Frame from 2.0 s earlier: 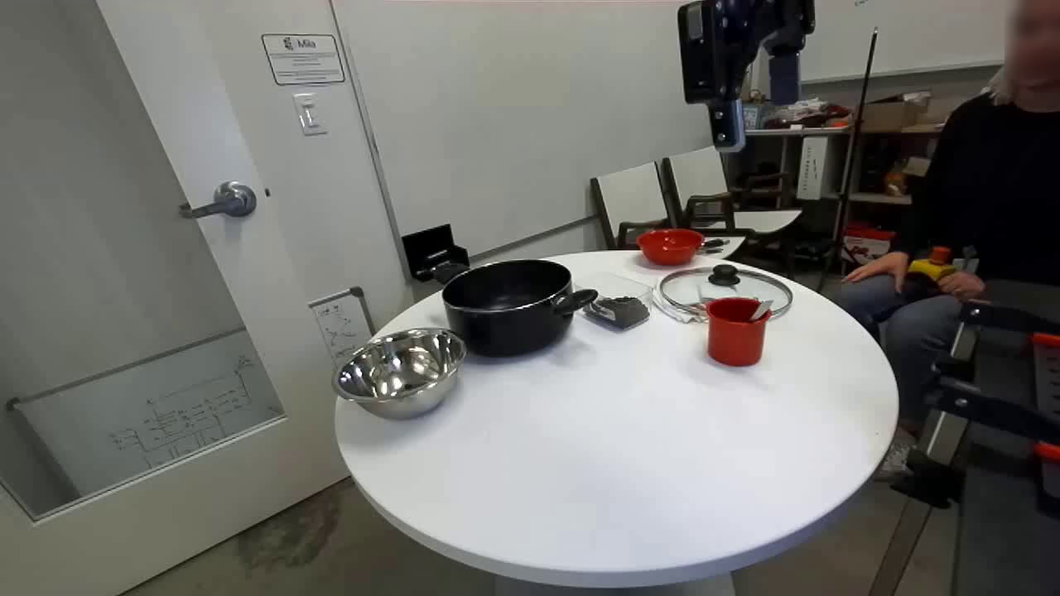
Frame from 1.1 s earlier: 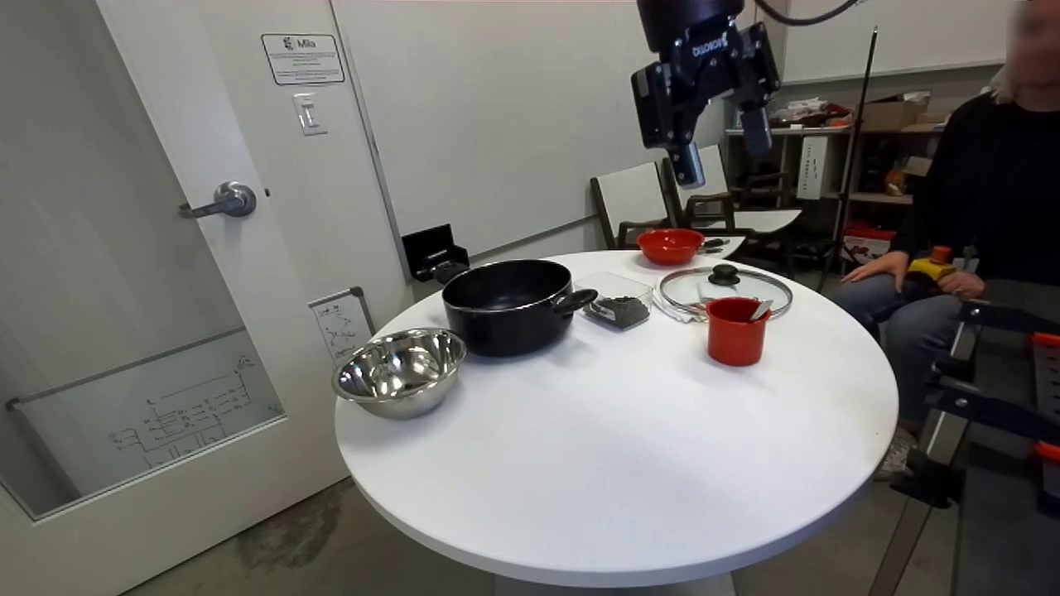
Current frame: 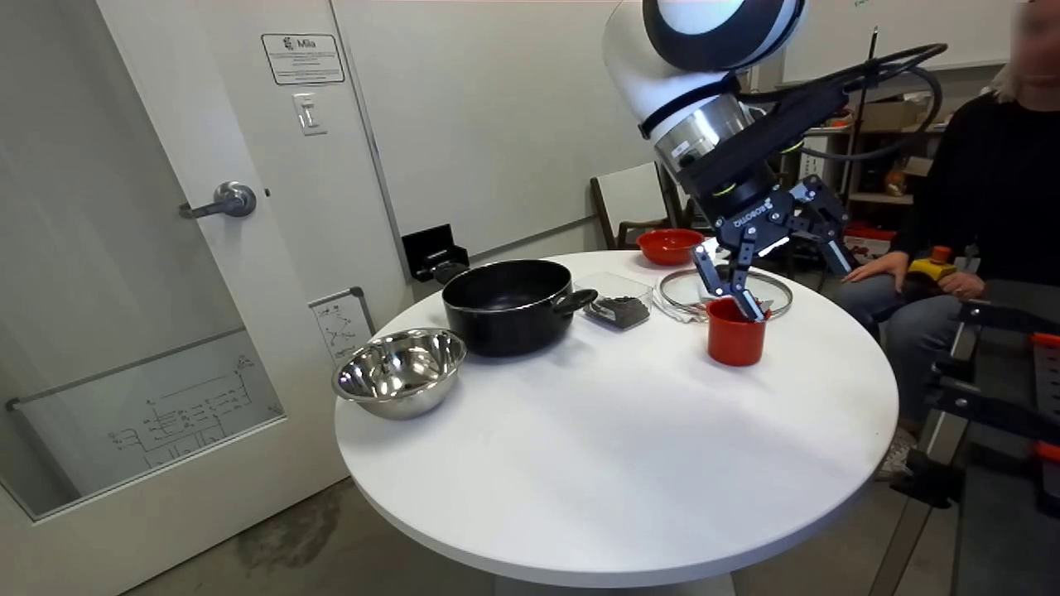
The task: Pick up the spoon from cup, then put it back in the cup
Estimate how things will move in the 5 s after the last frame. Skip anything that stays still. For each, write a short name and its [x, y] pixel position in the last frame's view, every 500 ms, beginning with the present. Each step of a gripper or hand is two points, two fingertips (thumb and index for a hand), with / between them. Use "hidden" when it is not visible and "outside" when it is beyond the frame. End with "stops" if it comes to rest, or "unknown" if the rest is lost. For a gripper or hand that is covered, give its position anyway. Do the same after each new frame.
human hand on the left: [898, 290]/[851, 280] [898, 290]/[851, 280] [898, 290]/[851, 280] [898, 290]/[851, 280] [898, 290]/[851, 280] [898, 290]/[851, 280] [898, 290]/[851, 280] [912, 296]/[895, 294] [938, 289]/[923, 288] [962, 282]/[947, 282] [979, 279]/[961, 278]
human hand on the right: [952, 273]/[939, 285] [952, 273]/[939, 285] [952, 273]/[939, 285] [952, 273]/[939, 285] [952, 273]/[939, 285] [952, 273]/[939, 285] [952, 273]/[939, 285] [972, 269]/[959, 279] [991, 260]/[977, 270] [1009, 253]/[994, 263] [1027, 250]/[1012, 259]
gripper: [839, 275]/[763, 319] [879, 201]/[815, 269] [778, 188]/[727, 251] [768, 183]/[721, 246] [730, 200]/[695, 255] [733, 217]/[712, 265] [725, 213]/[705, 262] [678, 196]/[668, 246] [722, 232]/[733, 283] [744, 244]/[772, 297] [748, 250]/[775, 302]

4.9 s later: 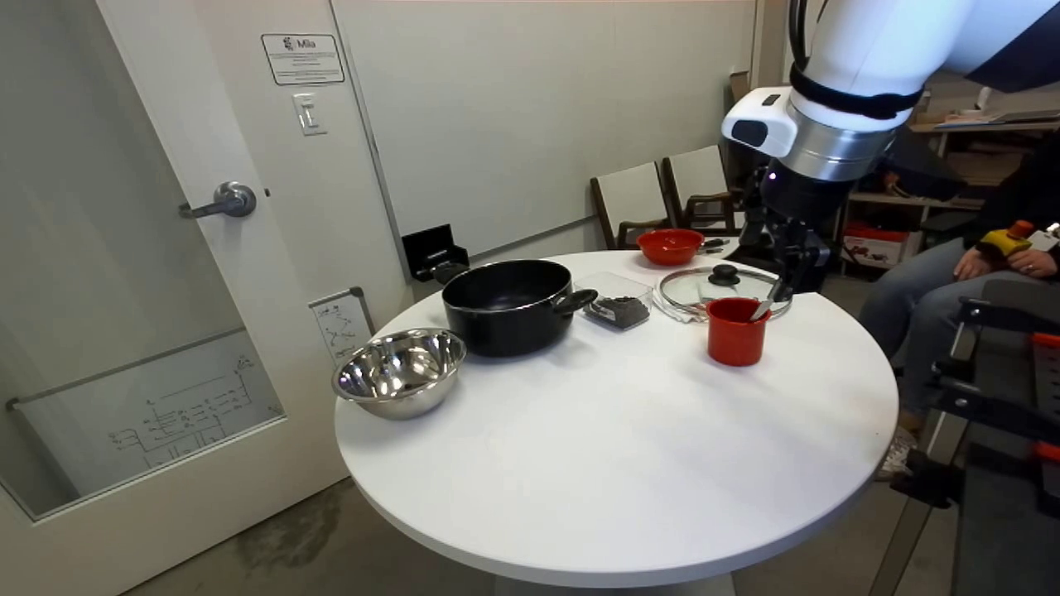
human hand on the left: [974, 278]/[957, 278] [993, 280]/[973, 277] stops
gripper: [743, 247]/[771, 299] [759, 260]/[786, 312] [768, 273]/[796, 325] [767, 267]/[791, 318] [754, 263]/[773, 313] [748, 284]/[768, 332] [746, 298]/[765, 346] [747, 301]/[768, 348] [747, 300]/[769, 346] [748, 307]/[765, 343] [745, 311]/[758, 337]

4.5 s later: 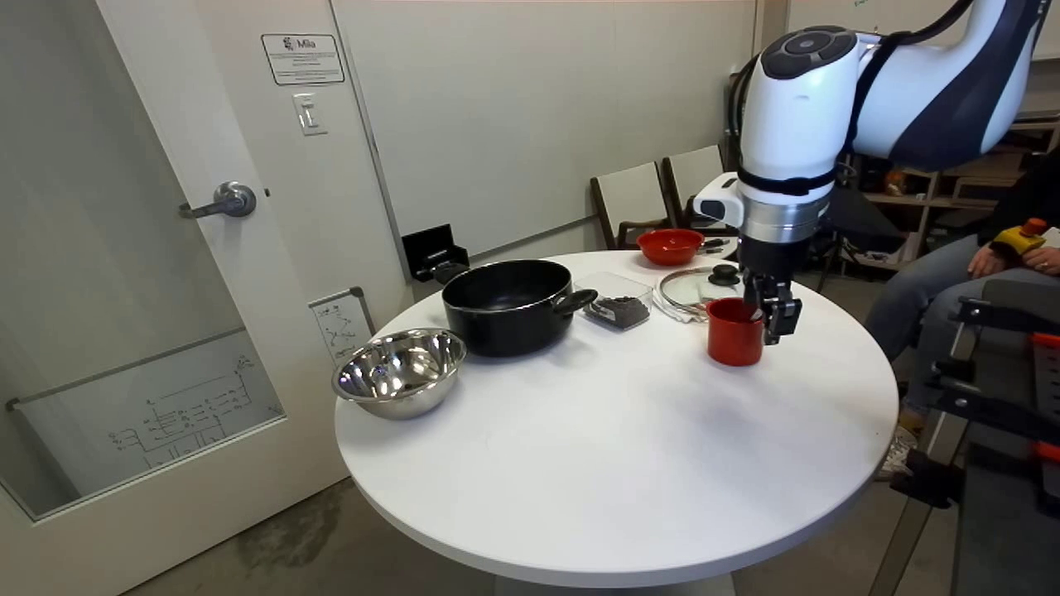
gripper: [748, 306]/[766, 343] [746, 311]/[759, 337] [745, 316]/[753, 332] [741, 310]/[754, 334] [735, 295]/[760, 338] [733, 283]/[760, 326] [740, 280]/[770, 324] [748, 281]/[775, 322] [755, 298]/[765, 314] [757, 301]/[765, 313] [749, 286]/[775, 322]

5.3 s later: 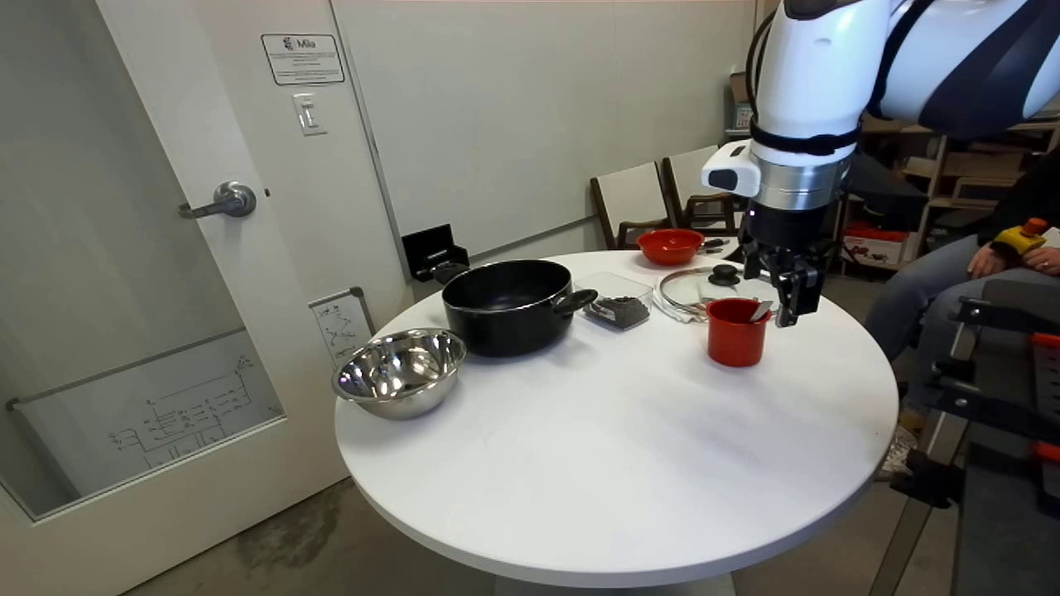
metal spoon: [745, 328] [745, 328] [745, 328] [745, 329] [745, 331] [740, 322] [731, 287] [688, 217] [652, 203] [623, 211] [607, 214]
red cup: [735, 331] [735, 331] [735, 331] [735, 331] [735, 332] [733, 333] [728, 325] [709, 318] stops
gripper: [748, 280]/[779, 325] [750, 282]/[782, 327] [752, 288]/[786, 332] [757, 301]/[778, 330] [761, 312]/[764, 316] [752, 304]/[754, 307] [743, 255]/[744, 258] [706, 182]/[707, 185] [677, 161]/[677, 164] [632, 167]/[632, 170] [611, 171]/[611, 173]

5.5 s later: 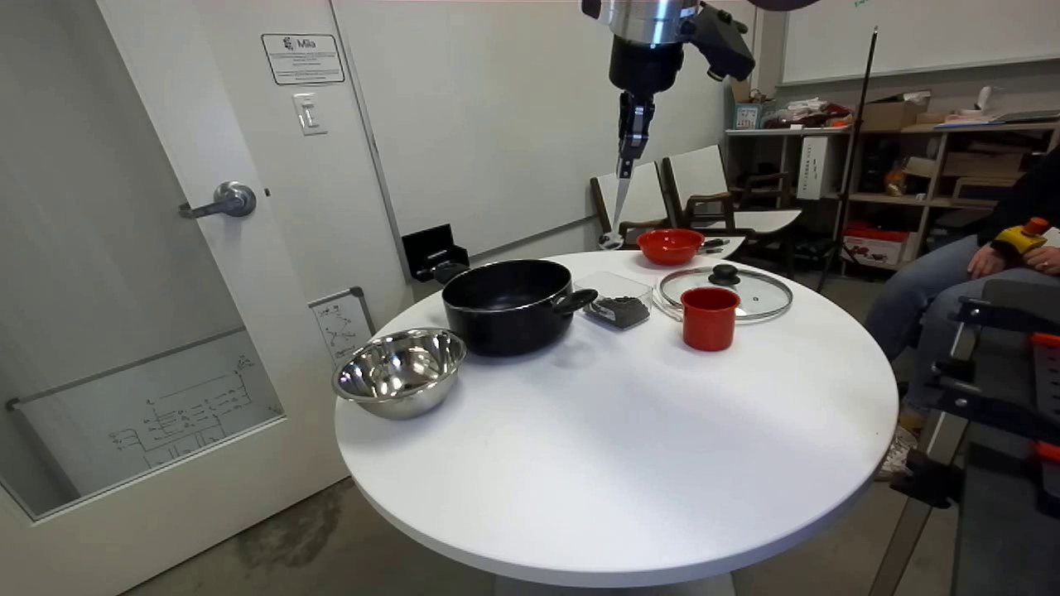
metal spoon: [616, 217] [627, 241] [620, 249] [618, 255] [620, 261] [622, 266] [623, 272] [619, 277] stops
gripper: [620, 176]/[620, 179] [634, 209]/[633, 210] [621, 205]/[621, 206] [622, 216]/[622, 218] [625, 222]/[625, 224] [627, 230]/[626, 232] [624, 236]/[624, 238] [618, 241]/[617, 243] stops

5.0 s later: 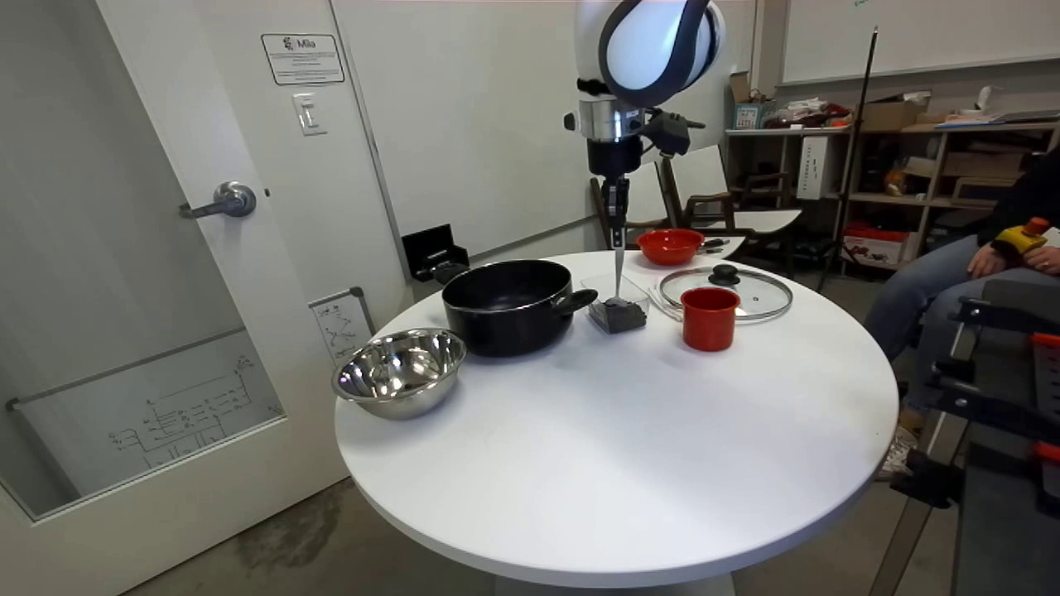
gripper: [618, 247]/[618, 248] [618, 250]/[618, 251] [613, 258]/[613, 259] [609, 262]/[609, 263] [606, 264]/[607, 266] [605, 263]/[606, 265] [607, 264]/[608, 266] [602, 264]/[603, 266] [603, 268]/[604, 270] [592, 262]/[593, 264] [591, 262]/[592, 264]

